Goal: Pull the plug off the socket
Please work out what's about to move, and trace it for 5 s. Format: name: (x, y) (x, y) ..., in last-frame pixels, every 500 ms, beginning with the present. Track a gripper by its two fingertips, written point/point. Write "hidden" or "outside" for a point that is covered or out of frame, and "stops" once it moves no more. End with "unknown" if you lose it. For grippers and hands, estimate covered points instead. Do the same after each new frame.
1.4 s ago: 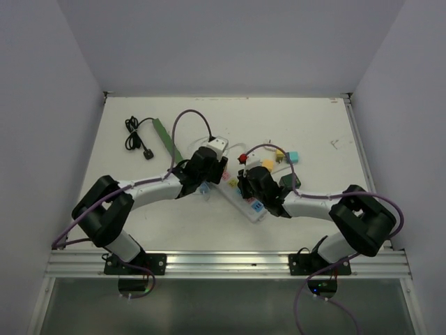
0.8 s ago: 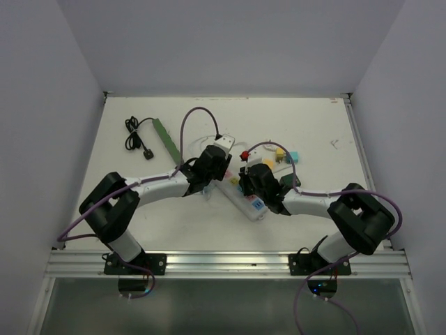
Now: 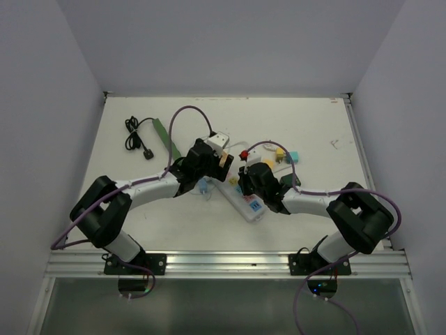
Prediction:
white power strip with coloured sockets: (234, 187) (234, 187) (236, 186) (237, 185) (238, 184) (238, 184) (237, 181) stops
robot's left gripper: (208, 156)/(228, 167) (214, 157)/(227, 166) (217, 156)/(228, 164) (216, 158)/(228, 165) (217, 158)/(229, 165) (215, 158)/(227, 164) (211, 158)/(223, 163) (213, 155)/(226, 161) (207, 158)/(220, 162) (208, 155)/(222, 159) (208, 148)/(222, 152)
robot's right gripper: (239, 182)/(240, 182) (239, 182)/(240, 182) (239, 185)/(242, 184) (234, 190)/(237, 189) (233, 188)/(235, 186) (234, 185)/(236, 184) (233, 183)/(235, 182) (233, 178)/(235, 177) (232, 178)/(234, 177) stops

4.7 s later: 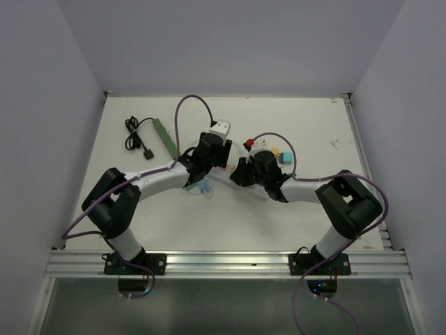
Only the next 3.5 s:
tan cube plug: hidden (224, 132) (232, 139) (237, 149) stops
robot's left gripper: (211, 150)/(225, 154) (207, 145)/(221, 148) (229, 136)/(241, 138) (230, 153)/(247, 152) (219, 140)/(240, 140) (169, 128)/(195, 128) (144, 157)/(171, 158) (144, 161)/(171, 161)
robot's right gripper: (232, 178)/(234, 177) (229, 182)/(237, 180) (243, 182)/(256, 179) (262, 179)/(277, 179) (264, 181)/(280, 180) (271, 169)/(294, 170) (284, 162)/(310, 164) (287, 164)/(313, 167)

